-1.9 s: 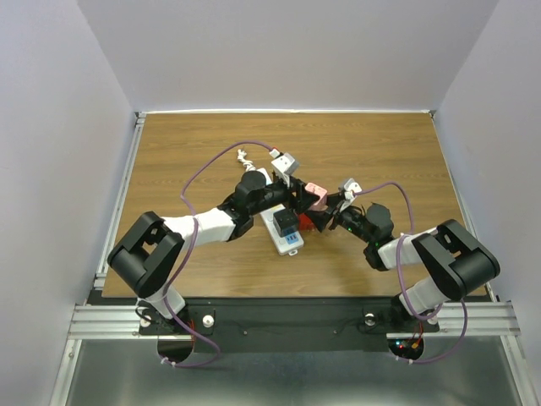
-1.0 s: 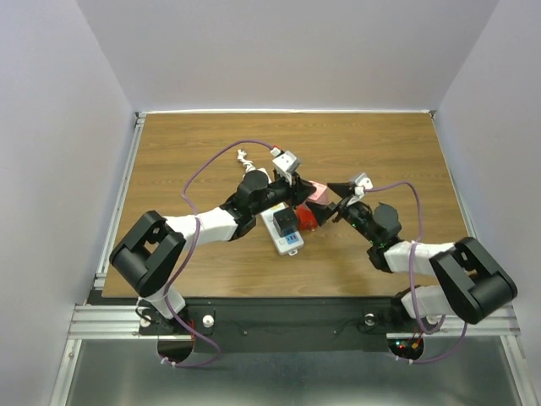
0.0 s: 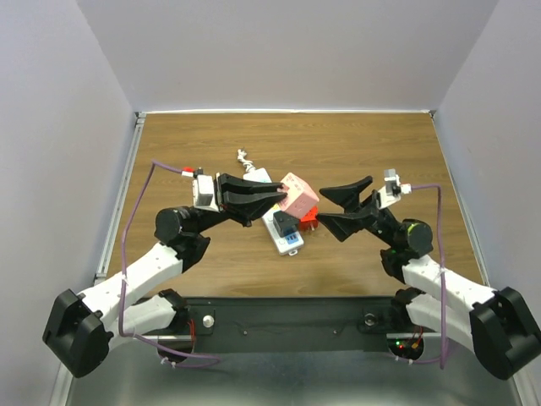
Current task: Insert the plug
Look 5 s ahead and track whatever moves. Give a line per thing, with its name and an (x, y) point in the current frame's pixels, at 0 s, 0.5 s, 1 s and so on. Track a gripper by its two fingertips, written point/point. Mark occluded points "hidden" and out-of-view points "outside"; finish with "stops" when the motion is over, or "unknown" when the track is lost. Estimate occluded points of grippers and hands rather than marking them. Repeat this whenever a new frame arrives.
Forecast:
pink cube plug: (297, 195) (306, 211) (313, 216) (319, 219) (325, 220) (321, 214) (312, 186) (311, 155) (332, 155) (334, 163) (333, 163)
robot's left gripper: (285, 187)/(286, 192) (295, 200)/(296, 205) (304, 205)/(305, 209) (310, 209)/(311, 213) (317, 205)/(317, 210) (318, 210)/(318, 215) (279, 180)/(293, 205) (250, 187)/(270, 193) (274, 211)/(301, 214) (279, 215)/(307, 213) (270, 222)/(298, 218)
robot's right gripper: (317, 213)/(319, 189) (320, 223)/(318, 199) (323, 231)/(319, 203) (322, 232)/(318, 203) (325, 235)/(320, 206) (324, 232)/(323, 210) (309, 190)/(315, 164) (303, 158)/(318, 144) (321, 155)/(341, 151) (324, 164)/(343, 160) (322, 165)/(341, 160)

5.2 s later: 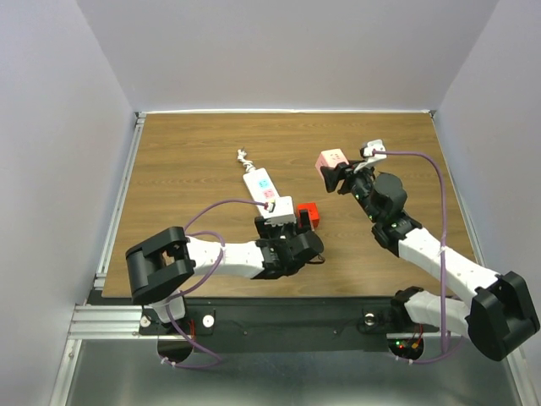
pink cube plug: (332, 163) (331, 162) (325, 164) (319, 165) (315, 167) hidden hidden hidden (291, 164) (296, 167) (301, 171)
red cube plug: (308, 216) (308, 216) (309, 216) (311, 216) (321, 219) stops
white power strip: (274, 211) (274, 211) (280, 216) (285, 220) (290, 229) (283, 231) (276, 233) stops
black cube plug: (286, 222) (286, 222) (285, 227) (284, 232) (284, 241) (277, 243) (270, 245) (270, 245) (270, 244) (268, 245) (266, 245)
robot's left gripper: (271, 221)/(299, 217) (271, 218)/(299, 214) (273, 218)/(294, 216) (273, 226)/(293, 232) (273, 238)/(290, 249) (265, 239)/(283, 248) (257, 238)/(281, 246) (254, 251)/(281, 258) (247, 255)/(275, 258) (247, 252)/(275, 256) (248, 251)/(275, 254)
robot's right gripper: (321, 165)/(340, 160) (321, 164)/(340, 159) (318, 172)/(336, 165) (311, 173)/(328, 165) (309, 182)/(325, 172) (295, 215)/(307, 202) (288, 207)/(302, 193) (286, 163)/(303, 154) (286, 164)/(301, 156) (284, 168)/(299, 160) (293, 173)/(308, 166)

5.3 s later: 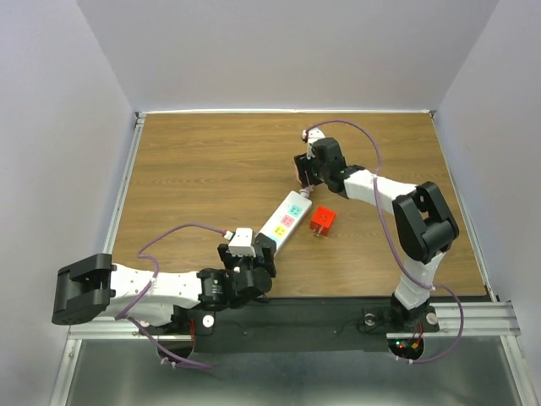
pink cube plug: (303, 173) (307, 181) (290, 195) (276, 212) (283, 216) (284, 221) stops
black cube plug: (265, 245) (258, 239) stops
robot's left gripper: (243, 251)/(271, 252) (238, 239)/(265, 239) (233, 222)/(260, 224) (231, 217)/(256, 219) (235, 219)/(259, 224) (236, 221)/(260, 226) stops
robot's right gripper: (301, 177)/(318, 170) (310, 179)/(327, 172) (282, 214)/(297, 204) (267, 213)/(283, 203) (267, 217)/(283, 206) (275, 232)/(290, 221) (270, 230)/(286, 220) (272, 229)/(287, 219) stops

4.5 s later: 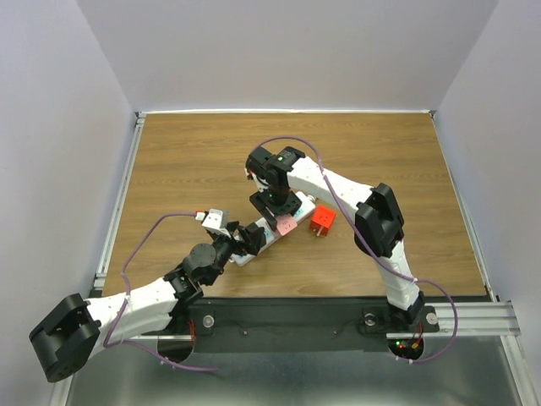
pink cube plug: (285, 223) (284, 222) (280, 216) (276, 207) (274, 203) (273, 202) (276, 196) (276, 191) (276, 190) (281, 196) (286, 203)
white power strip: (273, 229) (273, 229) (271, 222) (267, 214) (265, 210) (265, 209) (267, 204) (269, 200) (271, 199) (276, 203) (283, 208)
black cube plug: (254, 237) (254, 237) (252, 230) (247, 221) (245, 216) (244, 215) (249, 211) (252, 206) (254, 205) (257, 207) (262, 210)
robot's left gripper: (239, 221)/(262, 227) (239, 221)/(263, 227) (240, 221)/(264, 227) (240, 222)/(263, 227) (225, 213)/(251, 214) (226, 210)/(253, 211) (237, 205)/(254, 206) (241, 199)/(255, 200) (242, 199)/(254, 200) (246, 199)/(257, 201) (250, 200)/(260, 202)
robot's right gripper: (276, 228)/(291, 218) (275, 228)/(290, 217) (271, 222)/(286, 211) (265, 212)/(280, 200) (263, 207)/(278, 196) (263, 207)/(277, 196) (263, 204)/(277, 192) (259, 192)/(272, 181) (262, 190)/(276, 180) (270, 195)/(286, 186) (278, 201)/(296, 194)

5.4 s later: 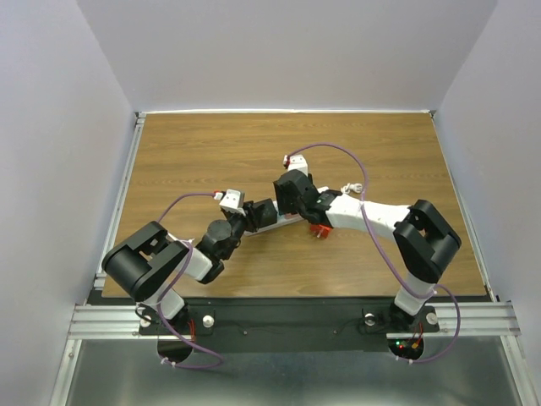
pink cube plug: (291, 209) (292, 211) hidden hidden (296, 211) (296, 215) (298, 217) (298, 220) (299, 224) stops
red cube plug: (321, 225) (322, 227) hidden hidden hidden (323, 242) hidden hidden (331, 256) stops
white power strip: (287, 211) (289, 211) (290, 212) (293, 216) (295, 219) (296, 221) (298, 226) stops
black cube plug: (265, 212) (265, 212) (265, 212) (266, 212) (267, 213) (269, 215) (270, 217) stops
robot's left gripper: (253, 201)/(262, 204) (254, 202)/(263, 204) (254, 201)/(262, 203) (254, 201)/(261, 203) (256, 202)/(263, 204) (257, 202)/(263, 204) (259, 203)/(265, 205) (259, 202)/(264, 203) (252, 207)/(258, 208) (238, 203)/(261, 207) (268, 235)/(290, 247)
robot's right gripper: (283, 203)/(302, 199) (284, 205)/(303, 202) (282, 206)/(301, 205) (285, 212)/(304, 213) (287, 215)/(306, 218) (288, 218)/(307, 222) (290, 222)/(309, 225) (289, 229)/(316, 230) (290, 239)/(320, 238) (315, 241)/(344, 246) (323, 221)/(354, 228)

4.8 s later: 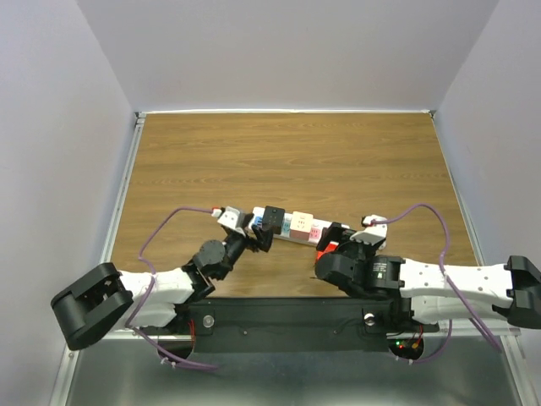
red cube plug: (328, 255) hidden hidden hidden hidden hidden (324, 231) (318, 238) (307, 244) (299, 242) (296, 245)
robot's left gripper: (254, 214)/(276, 223) (295, 252)/(316, 267) (308, 257)/(331, 271) (320, 255)/(343, 269) (323, 252)/(342, 261) (313, 244)/(332, 254) (317, 224)/(336, 236) (312, 225)/(325, 243) (299, 236)/(305, 254) (297, 234)/(298, 250) (293, 234)/(290, 247)
robot's right gripper: (325, 227)/(354, 235) (323, 216)/(355, 224) (321, 212)/(352, 219) (331, 203)/(363, 213) (336, 199)/(368, 210) (303, 178)/(336, 187) (269, 129)/(306, 132) (279, 189)/(305, 162) (293, 222)/(313, 190) (301, 243)/(317, 208) (303, 261)/(312, 224)

